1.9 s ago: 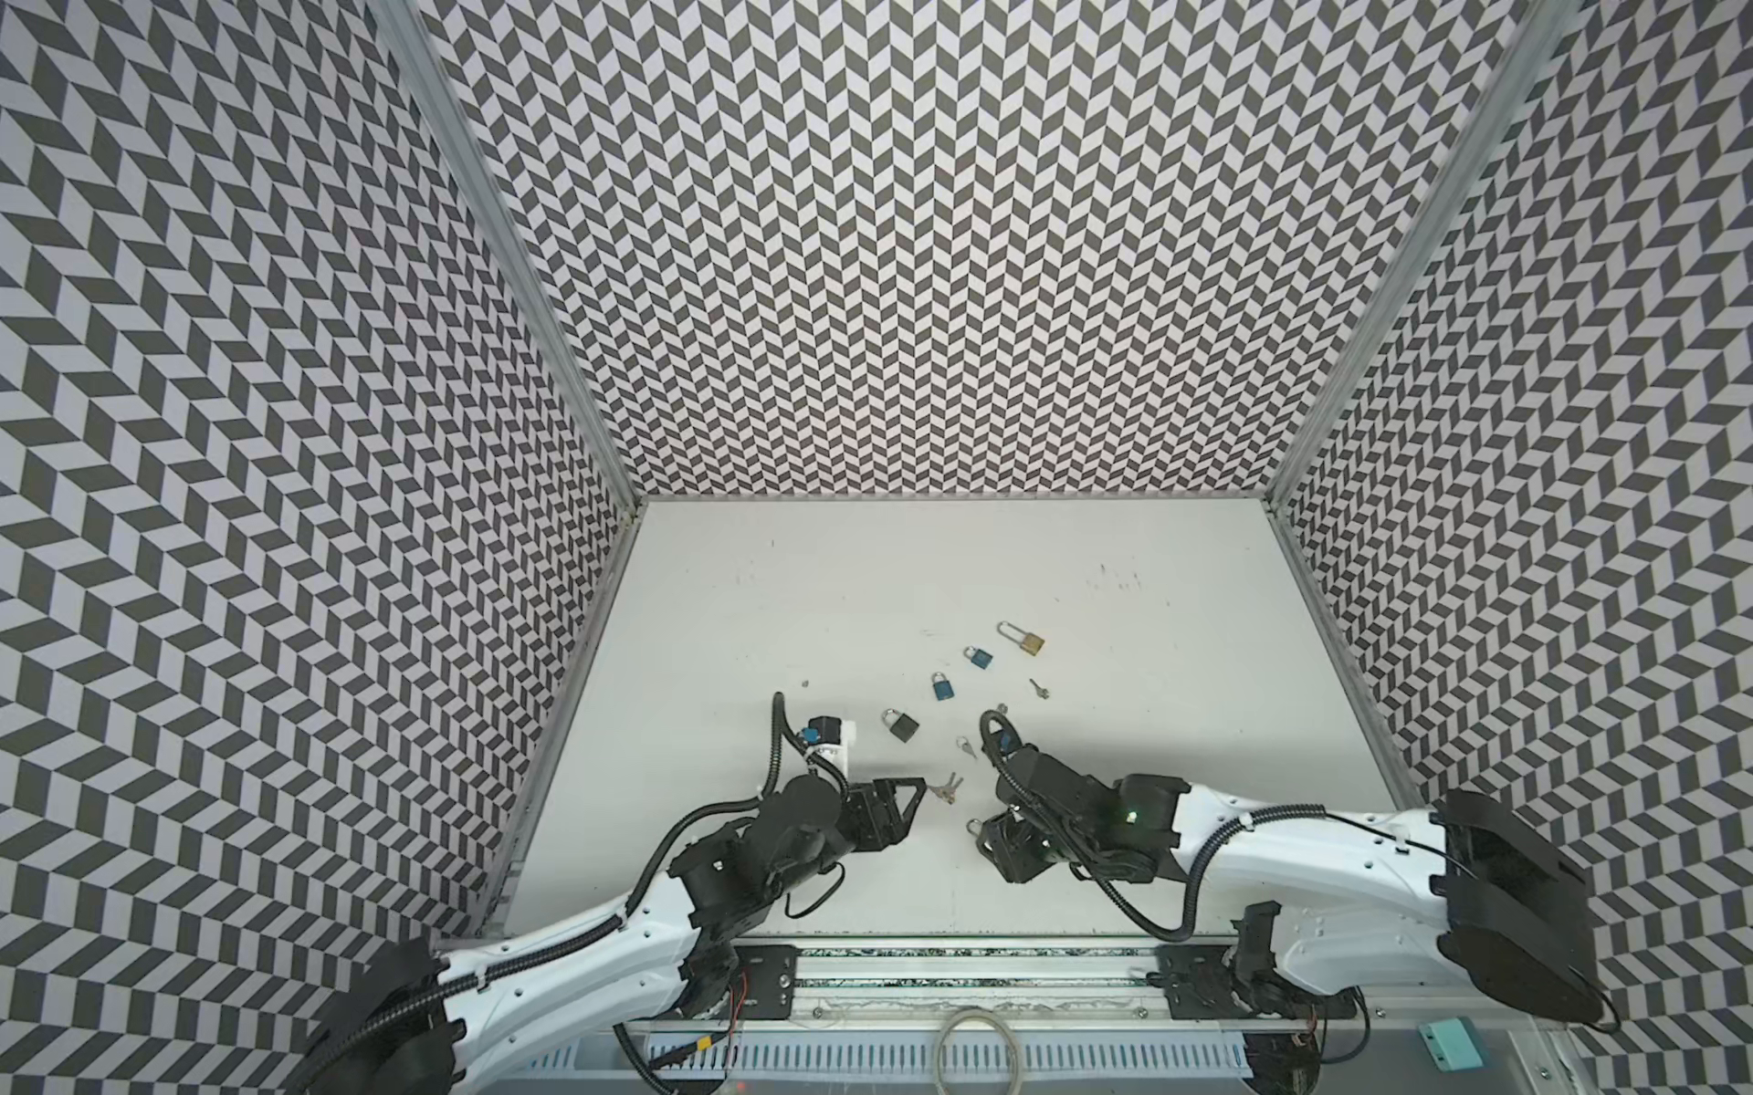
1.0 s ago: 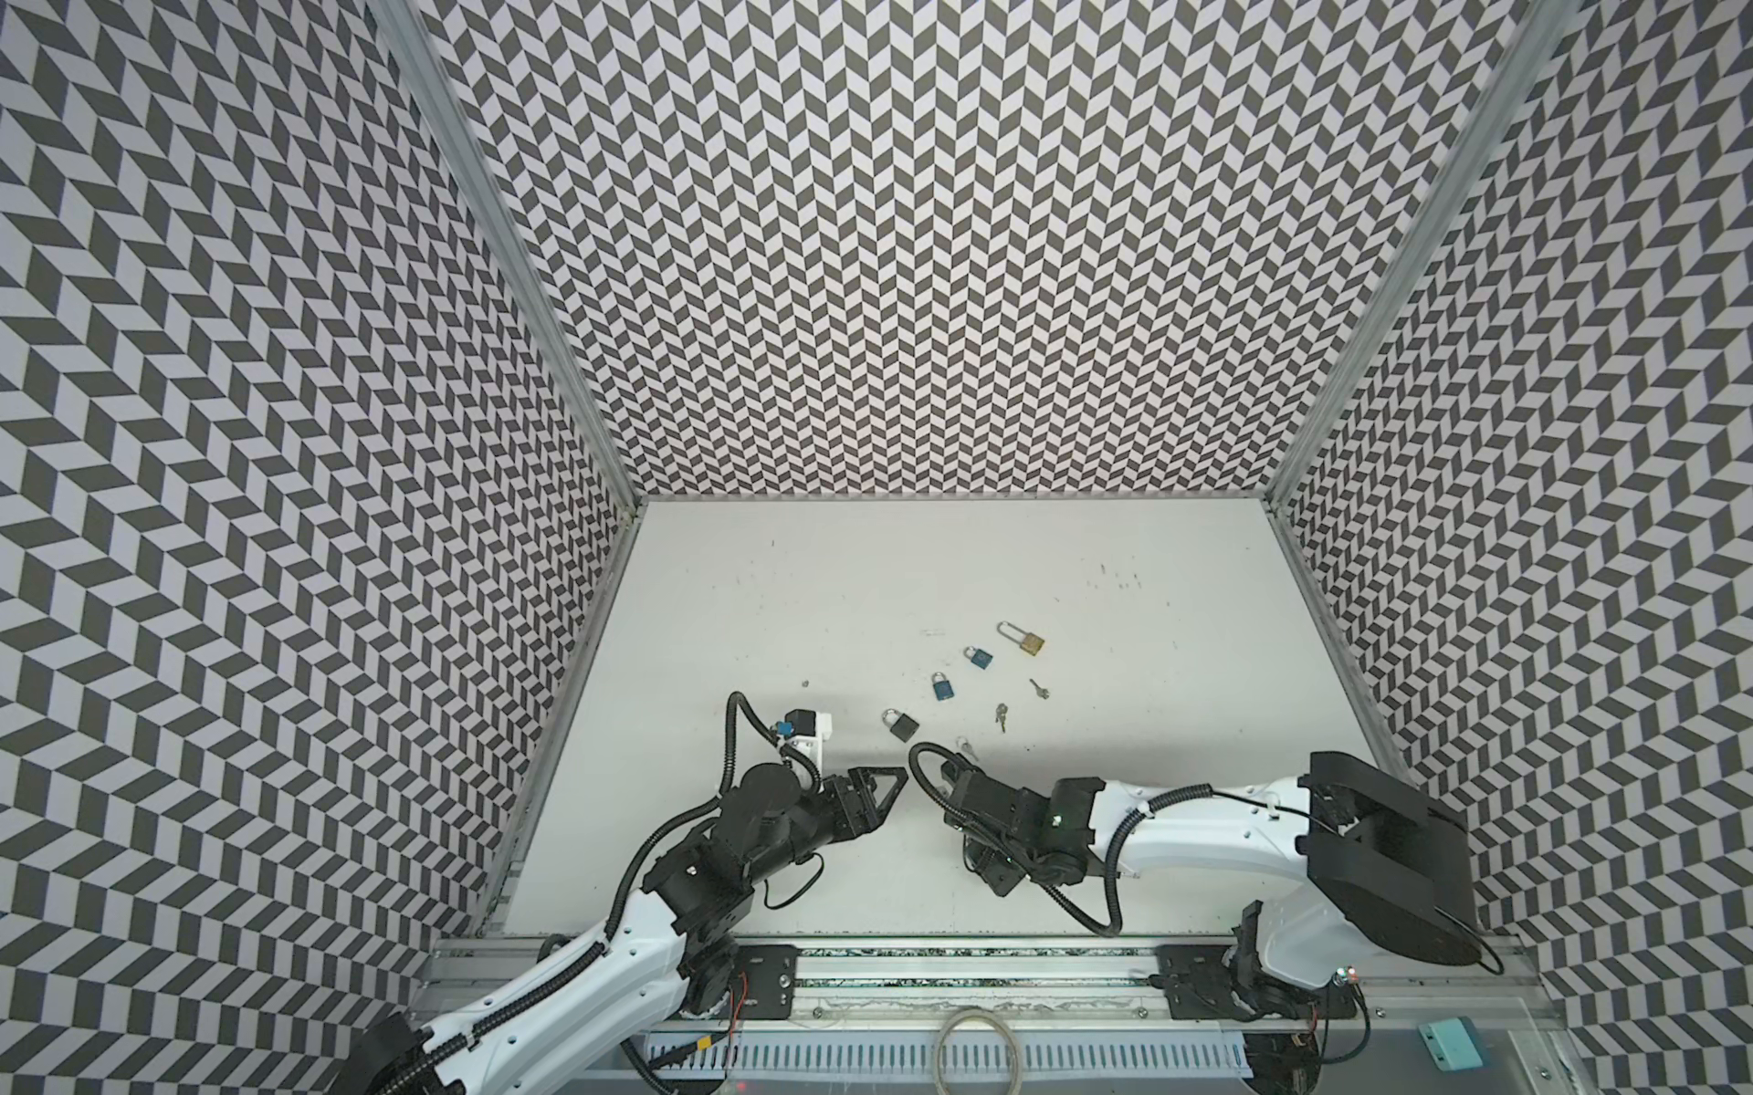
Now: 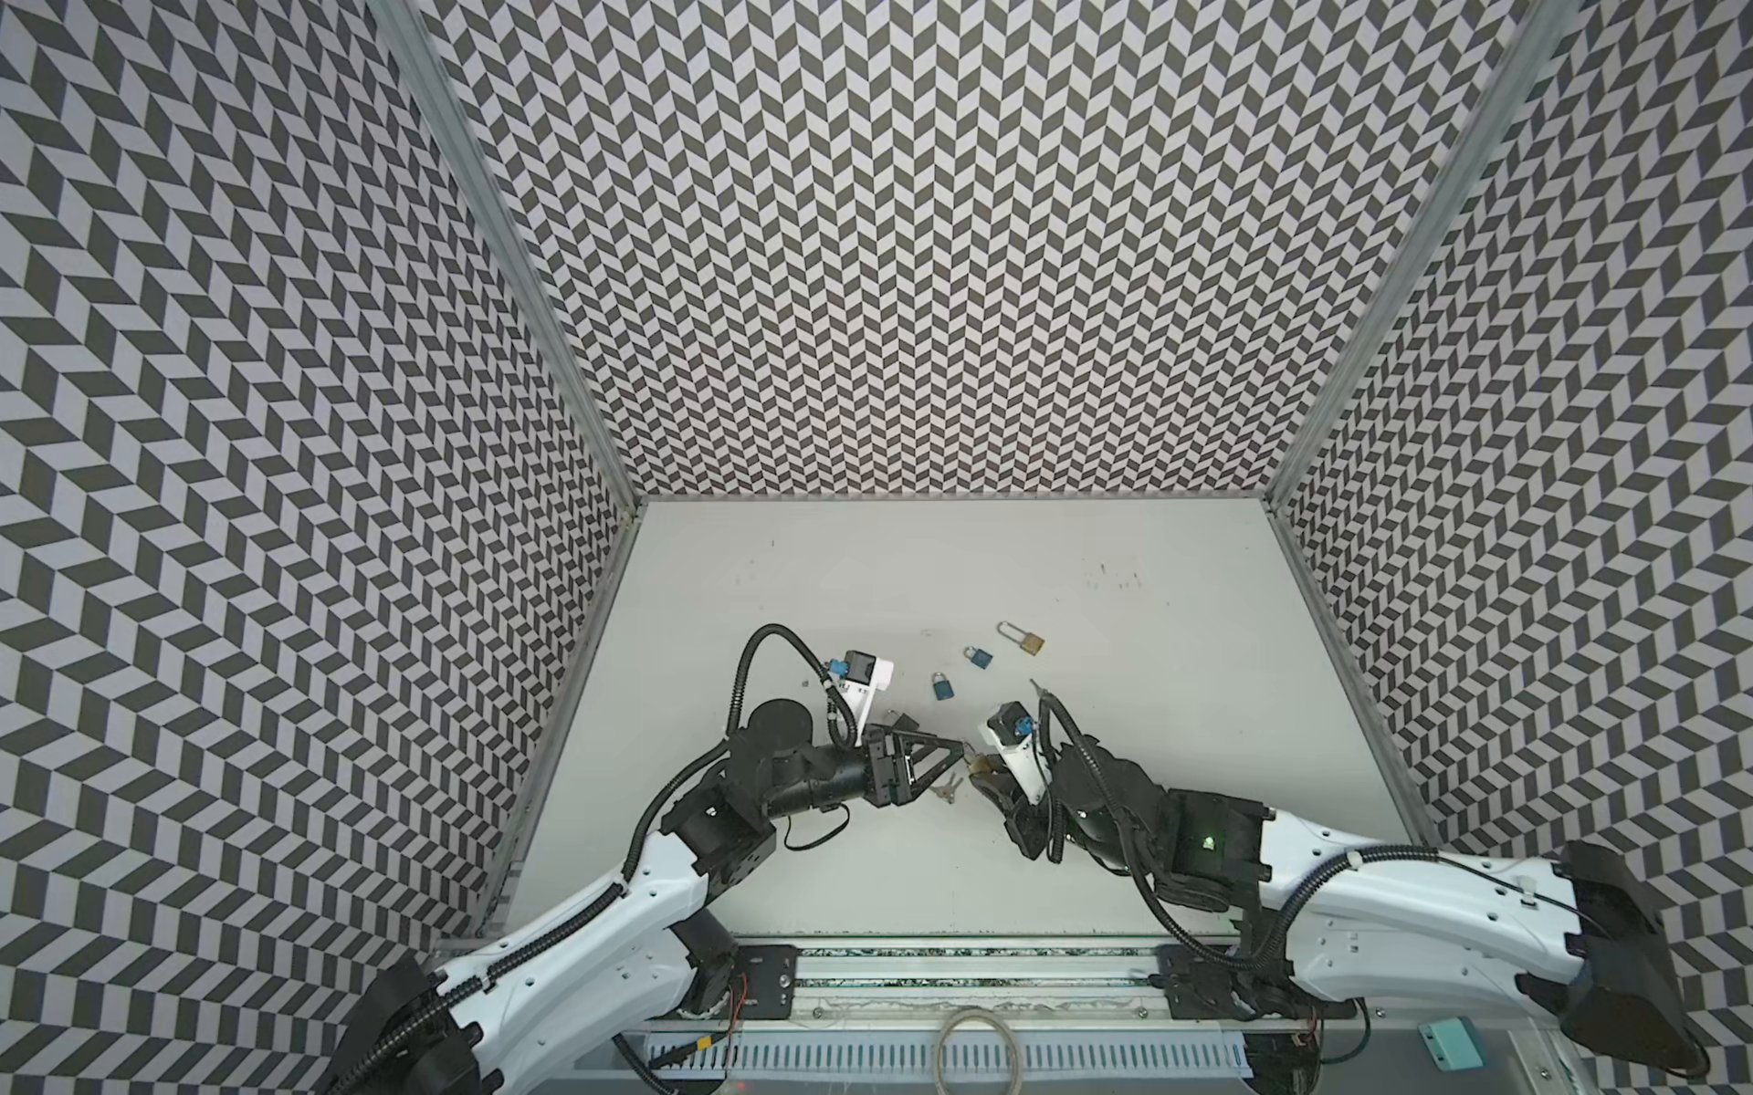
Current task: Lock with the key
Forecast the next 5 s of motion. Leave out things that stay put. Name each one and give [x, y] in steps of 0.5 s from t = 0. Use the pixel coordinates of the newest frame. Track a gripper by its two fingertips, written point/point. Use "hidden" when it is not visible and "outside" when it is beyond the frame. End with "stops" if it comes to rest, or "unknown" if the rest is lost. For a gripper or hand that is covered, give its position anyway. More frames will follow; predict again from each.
small brass padlock: [978, 766] [971, 772] [969, 771] [960, 755] [948, 718] [941, 680] [934, 642] [931, 627] [931, 627] [975, 586] [975, 660]
silver keys on ring: hidden hidden hidden hidden [965, 738] [961, 699] [957, 661] [956, 646] hidden hidden hidden
left gripper: [961, 742]/[961, 756] [966, 749]/[964, 758] [967, 748]/[964, 756] [959, 728]/[957, 736] [943, 687]/[942, 696] [933, 645]/[933, 656] [922, 603]/[924, 616] [918, 586]/[920, 600] [918, 589]/[920, 600] [855, 572]/[890, 591] [889, 610]/[915, 656]
right gripper: [975, 777]/[986, 766] [966, 786]/[979, 775] [963, 787]/[979, 770] [960, 779]/[989, 739] [954, 748]/[994, 688] [942, 708]/[971, 657] [930, 668]/[948, 626] [920, 654]/[934, 616] [920, 641]/[931, 619] [972, 608]/[983, 594] [978, 678]/[985, 664]

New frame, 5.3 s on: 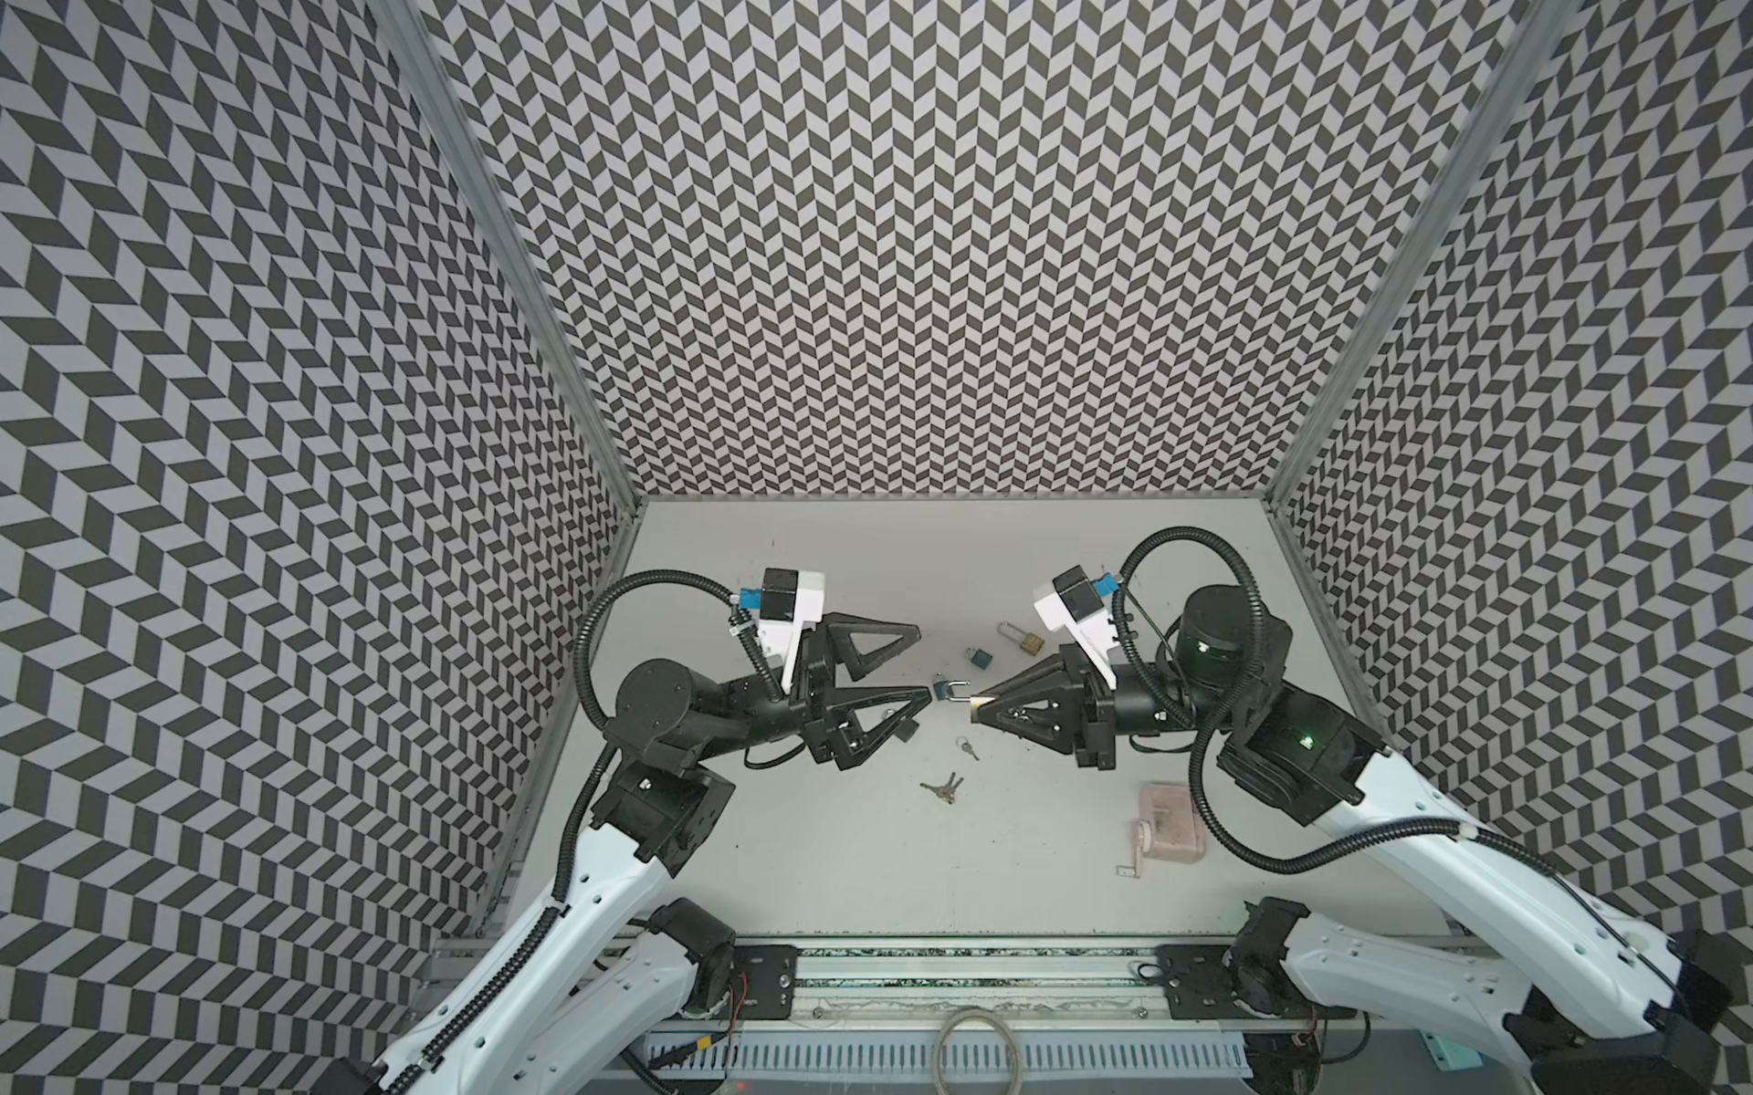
left gripper: [918, 632]/[931, 695] [956, 679]/[956, 734] [959, 693]/[961, 731] [959, 664]/[965, 709] [962, 655]/[967, 692] [966, 671]/[969, 699] [969, 682]/[970, 699] [981, 679]/[981, 690] [972, 671]/[972, 684] [978, 671]/[978, 684] [972, 684]/[972, 695]

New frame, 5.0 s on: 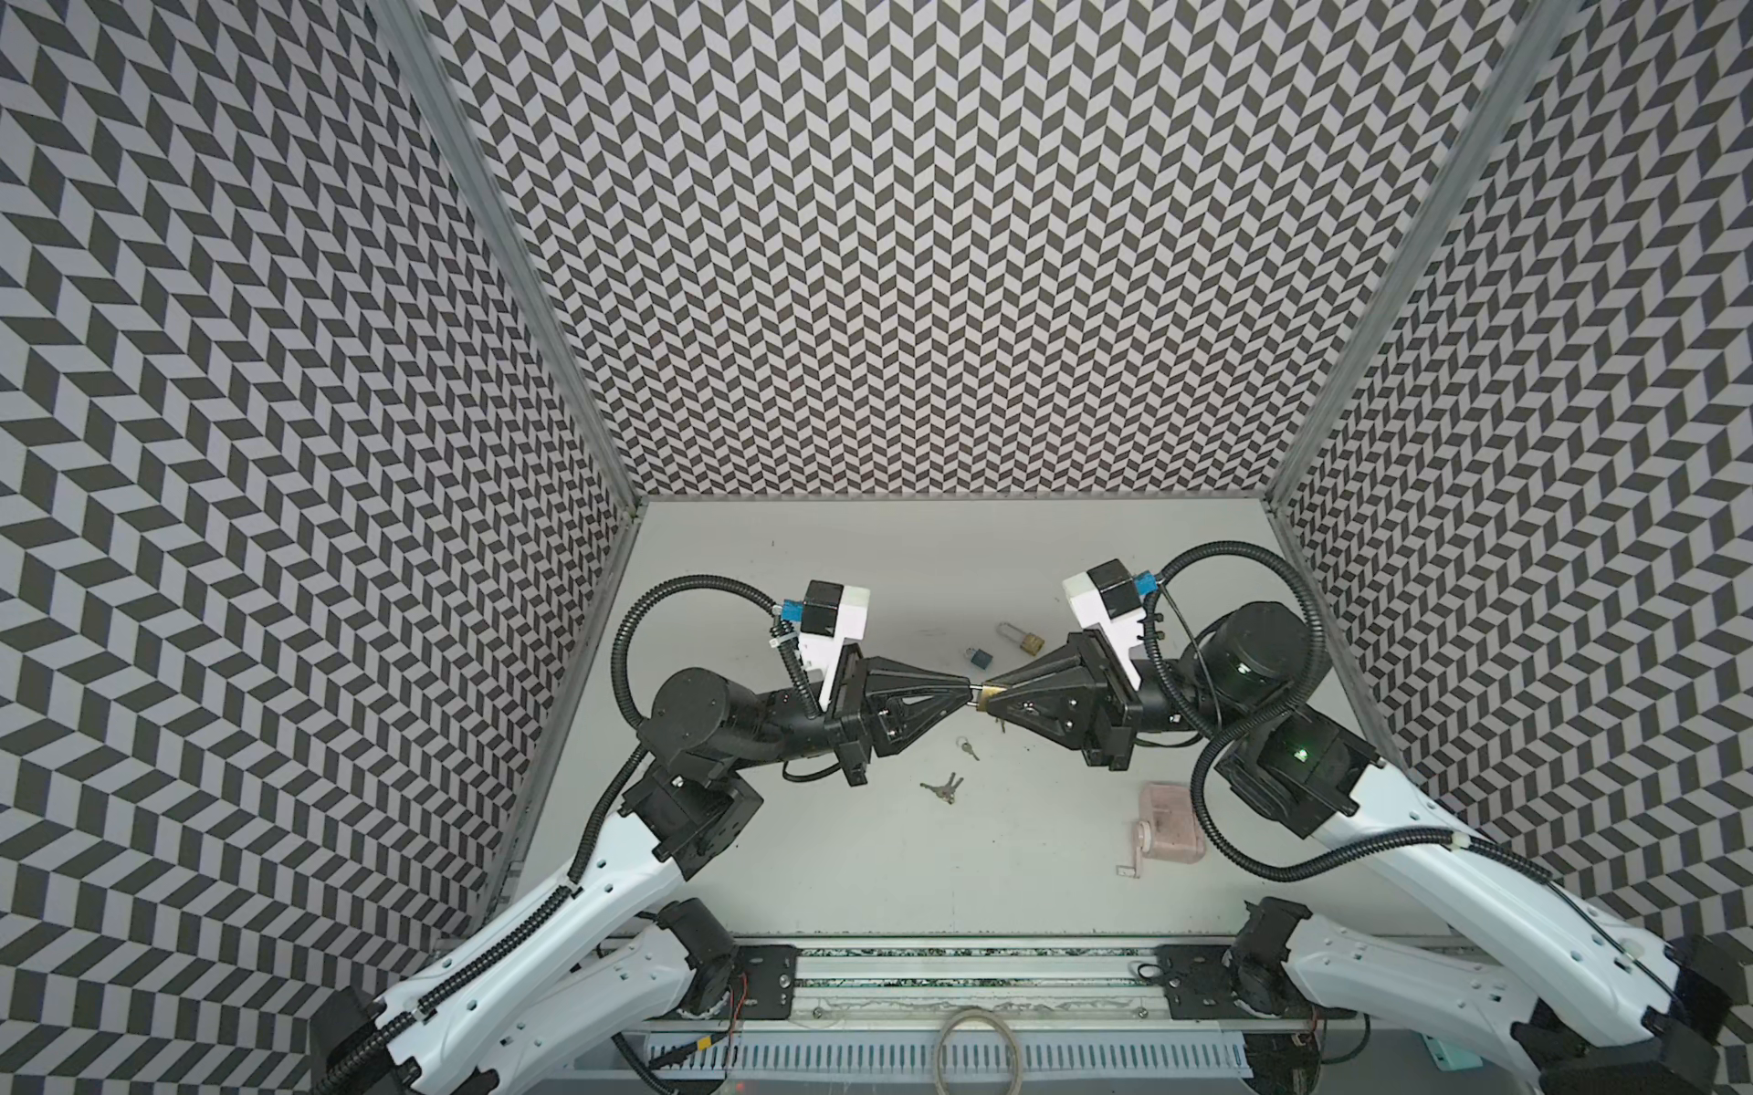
small brass padlock: [983, 693] [972, 698] [967, 687] [954, 678] [899, 647] [875, 663] [850, 680] [867, 696] [943, 711] [989, 720] [989, 720]
silver keys on ring: hidden hidden [1002, 698] [1003, 695] [1009, 702] [970, 751] [932, 800] [909, 829] stops
left gripper: [972, 684]/[972, 695] [961, 690]/[961, 701] [950, 676]/[950, 687] [938, 668]/[938, 679] [886, 638]/[886, 649] [863, 655]/[863, 665] [841, 672]/[841, 680] [859, 687]/[859, 698] [935, 701]/[933, 710] [981, 709]/[978, 718] [981, 709]/[978, 720]
right gripper: [978, 704]/[983, 687] [967, 709]/[972, 695] [996, 724]/[990, 673] [999, 695]/[999, 684] [1008, 700]/[1011, 695] [968, 737]/[987, 750] [928, 774]/[962, 805] [919, 776]/[968, 816] [952, 755]/[986, 747] [974, 740]/[995, 709] [978, 734]/[991, 714]

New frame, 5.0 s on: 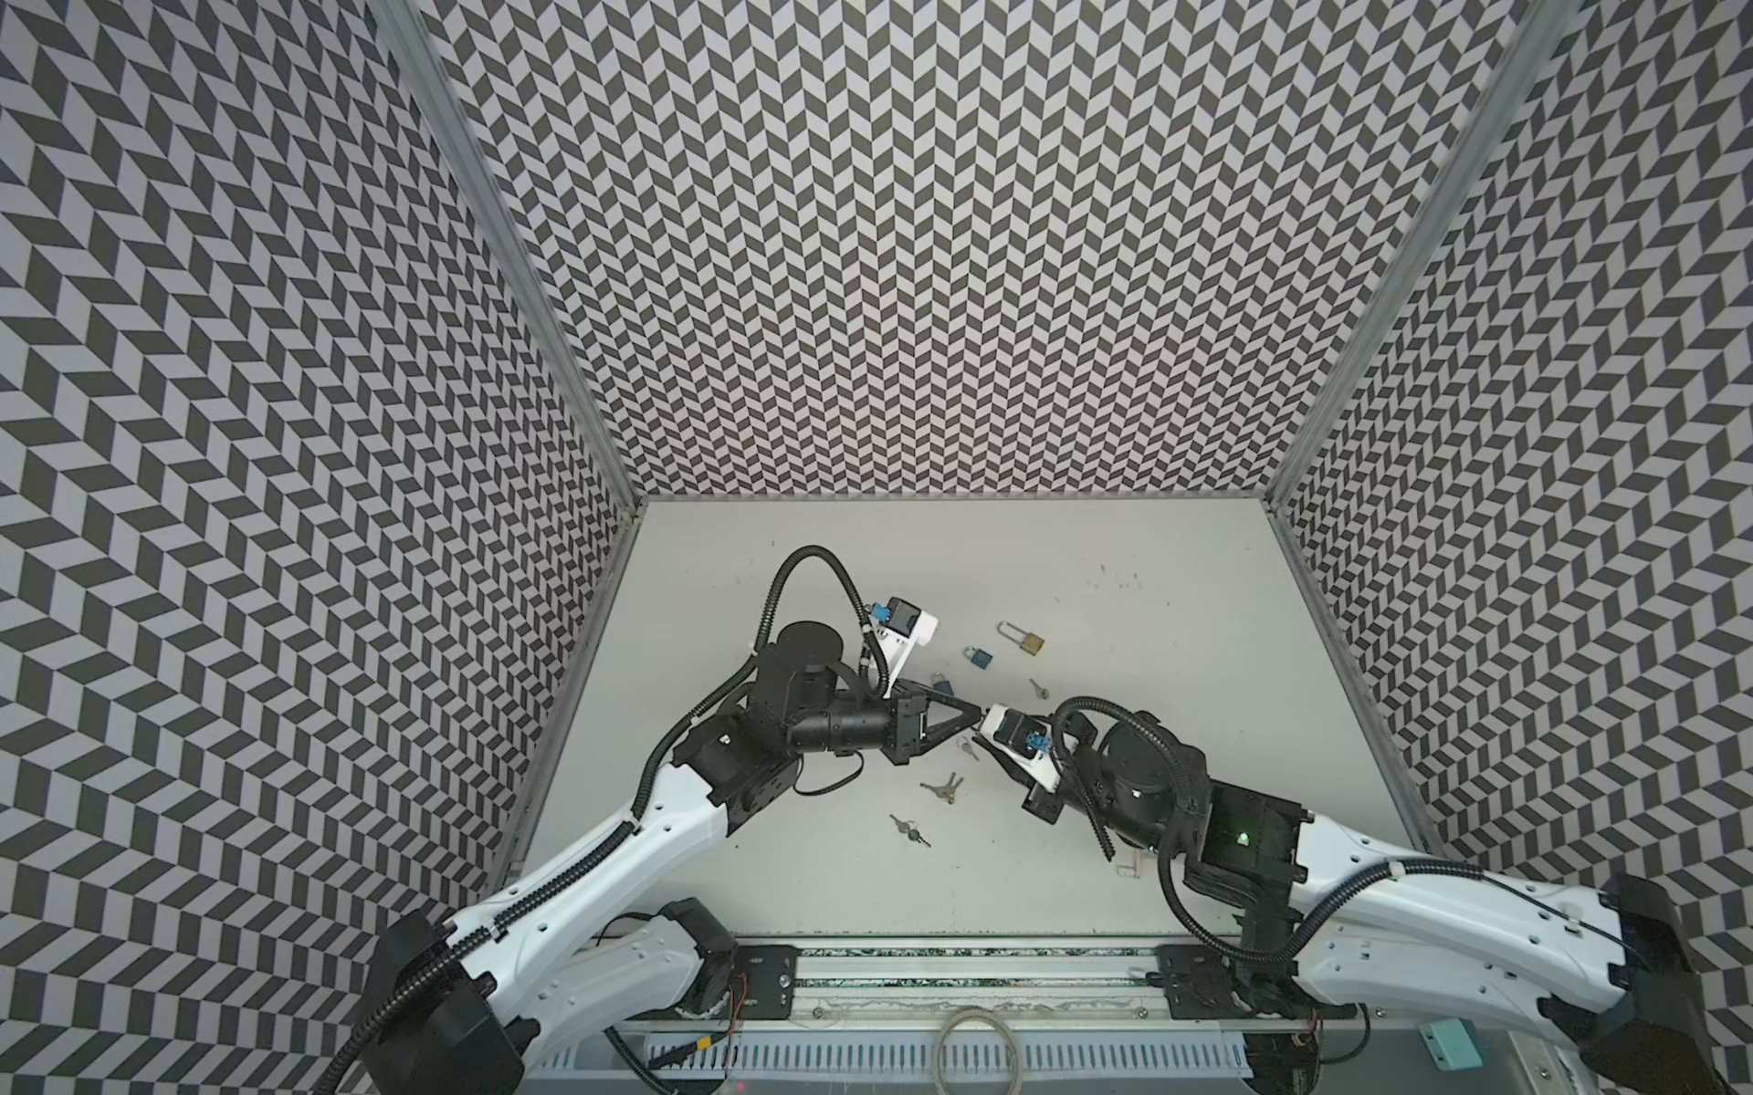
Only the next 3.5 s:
small brass padlock: [989, 720] [926, 761] hidden hidden [860, 766] stops
left gripper: [981, 709]/[978, 720] [855, 646]/[857, 657] [786, 662]/[792, 676] [779, 661]/[784, 676] [767, 654]/[761, 669] [742, 638]/[675, 645] [761, 648]/[686, 647] [769, 625]/[697, 625]
right gripper: [978, 734]/[991, 714] [920, 775]/[931, 761] [868, 775]/[882, 764] [855, 774]/[871, 763] [885, 752]/[915, 738] [1081, 650]/[1150, 636] [1153, 632]/[1223, 620] [1159, 624]/[1232, 617]

